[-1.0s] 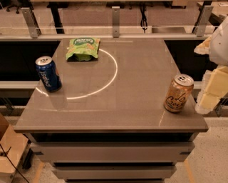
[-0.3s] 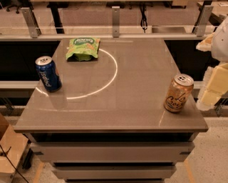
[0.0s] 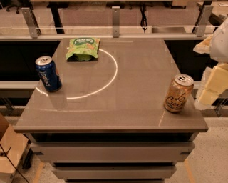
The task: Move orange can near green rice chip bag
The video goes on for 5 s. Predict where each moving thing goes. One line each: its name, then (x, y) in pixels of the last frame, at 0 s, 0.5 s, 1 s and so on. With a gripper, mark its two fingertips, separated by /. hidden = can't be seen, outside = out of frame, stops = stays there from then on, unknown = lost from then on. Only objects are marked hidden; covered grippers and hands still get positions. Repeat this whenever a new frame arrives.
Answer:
orange LaCroix can: (178, 94) (178, 94) (178, 94) (178, 92) (175, 88) (173, 82) (169, 72) (160, 65) (139, 62) (125, 57) (117, 52)
white gripper with yellow fingers: (198, 107)/(194, 49) (190, 107)/(186, 55) (184, 106)/(183, 63) (180, 102)/(180, 68) (176, 94)/(177, 69) (172, 86)/(174, 66) (169, 77)/(171, 56) (160, 69)/(162, 49) (139, 66)/(140, 46) (124, 60)/(126, 43) (115, 54)/(118, 39)

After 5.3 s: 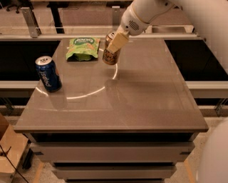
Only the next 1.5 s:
orange LaCroix can: (112, 48) (107, 49) (104, 52) (103, 55)
white gripper with yellow fingers: (109, 50)/(112, 37) (103, 51)/(107, 38) (100, 54)/(104, 41) (99, 56)/(103, 44)

